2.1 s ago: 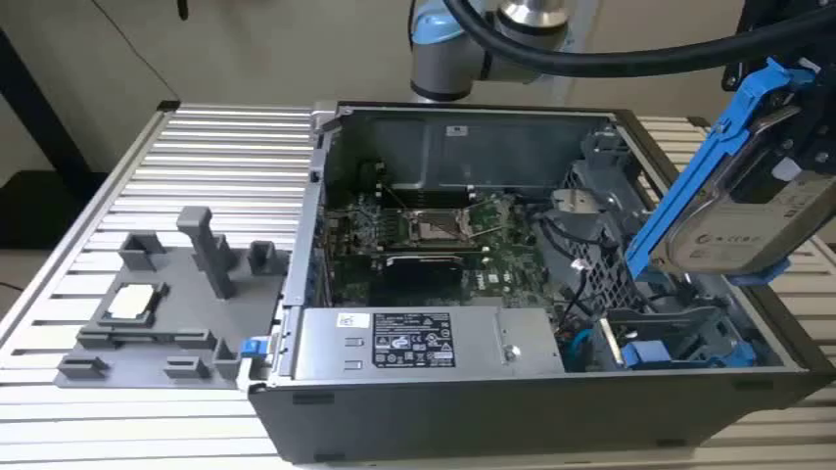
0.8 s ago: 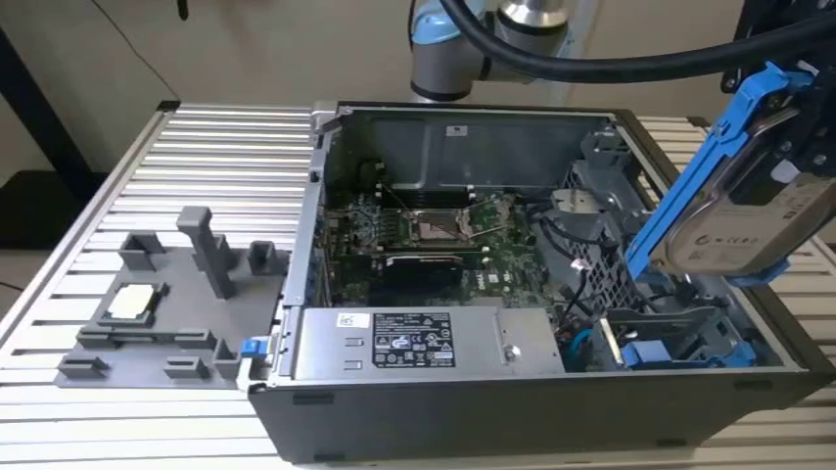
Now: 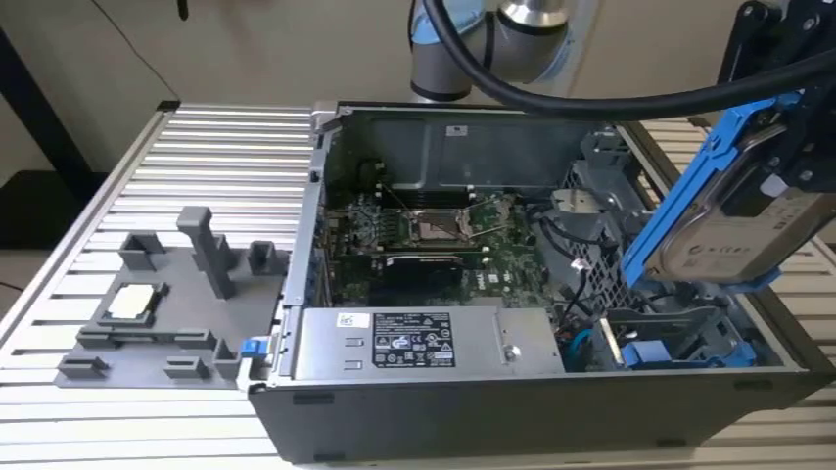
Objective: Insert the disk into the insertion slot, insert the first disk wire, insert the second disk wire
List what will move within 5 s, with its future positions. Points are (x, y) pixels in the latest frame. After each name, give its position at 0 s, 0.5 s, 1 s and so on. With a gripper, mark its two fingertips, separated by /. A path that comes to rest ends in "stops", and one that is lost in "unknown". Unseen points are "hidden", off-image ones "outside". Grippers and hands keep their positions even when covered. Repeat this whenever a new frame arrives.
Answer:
hard disk in blue caddy: (754, 198) (749, 206) (744, 214) (739, 222) (734, 230) (729, 240) (724, 247) (720, 255) (716, 261) (714, 267) (712, 272)
gripper: (716, 185)/(737, 209) (713, 191)/(734, 215) (709, 199)/(730, 223) (706, 208)/(726, 232) (704, 217)/(724, 240) (702, 225)/(721, 249) (698, 233)/(716, 256) (693, 239)/(711, 262) (691, 243)/(708, 266) (690, 248)/(708, 271) (687, 253)/(704, 276)

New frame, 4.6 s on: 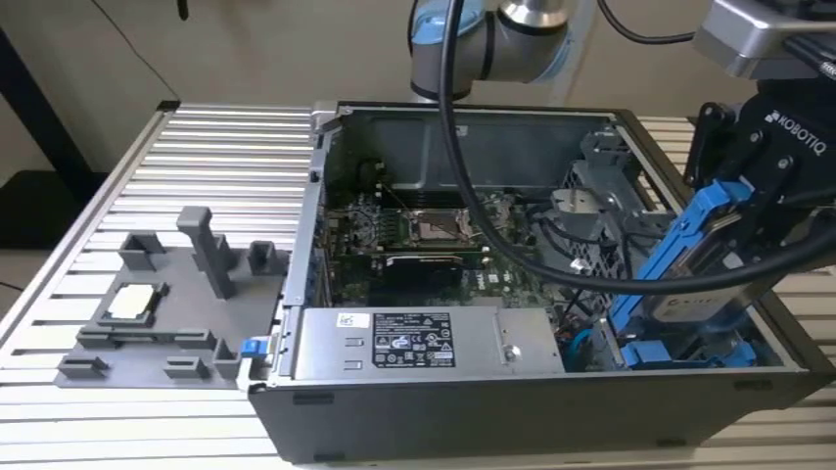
hard disk in blue caddy: (713, 268) (711, 273) (710, 278) (708, 283) (703, 292) (699, 300) (695, 307) (695, 308) (667, 341) (650, 360) (650, 360)
gripper: (690, 249)/(707, 272) (687, 254)/(703, 277) (685, 257)/(702, 280) (683, 261)/(699, 284) (679, 268)/(694, 291) (674, 275)/(690, 298) (670, 281)/(685, 304) (670, 281)/(684, 304) (669, 281)/(685, 305) (666, 274)/(690, 311) (674, 263)/(700, 301)

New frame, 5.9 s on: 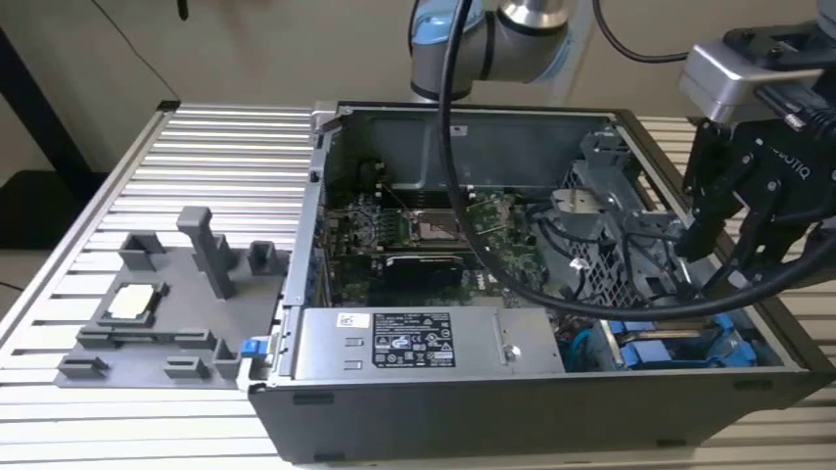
gripper: (689, 251)/(716, 289) (702, 246)/(729, 283) (704, 240)/(732, 277) (700, 236)/(728, 272) (696, 234)/(723, 269) stops

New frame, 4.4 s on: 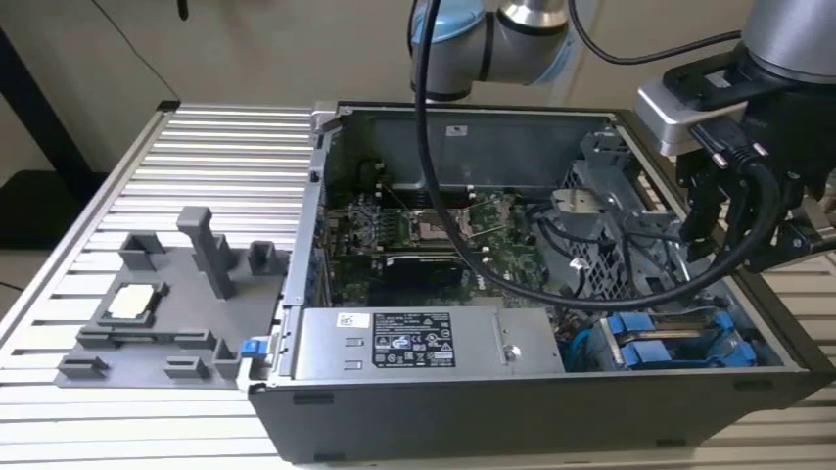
gripper: (694, 234)/(721, 268) (692, 234)/(719, 268) (692, 234)/(719, 267) (696, 241)/(712, 261) (701, 247)/(707, 255) (701, 247)/(707, 255) (701, 248)/(708, 257) (699, 251)/(706, 260) stops

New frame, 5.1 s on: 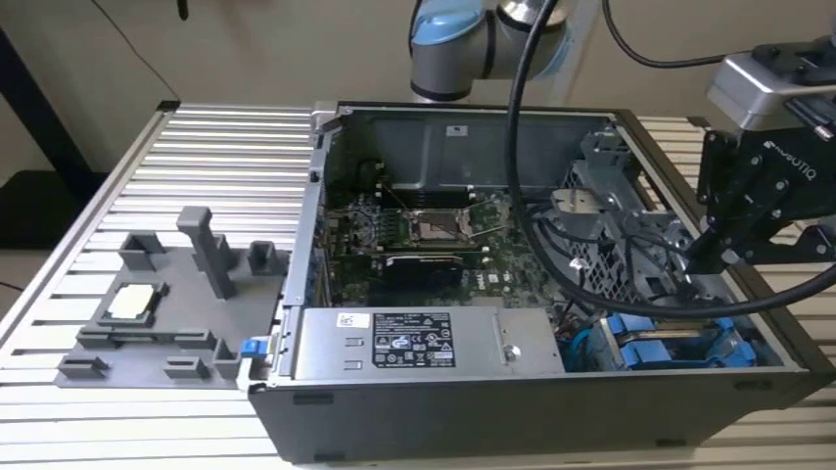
black disk cable with connector: (649, 257) (651, 260) (654, 263) (655, 265) (656, 266) (656, 267) (657, 269) stops
gripper: (700, 256)/(707, 265) (701, 257)/(708, 266) (704, 267)/(710, 276) (706, 279)/(713, 289) (704, 281)/(711, 291) (702, 285)/(708, 294) (701, 288)/(707, 297) (702, 291)/(708, 300) (701, 294)/(707, 303) stops

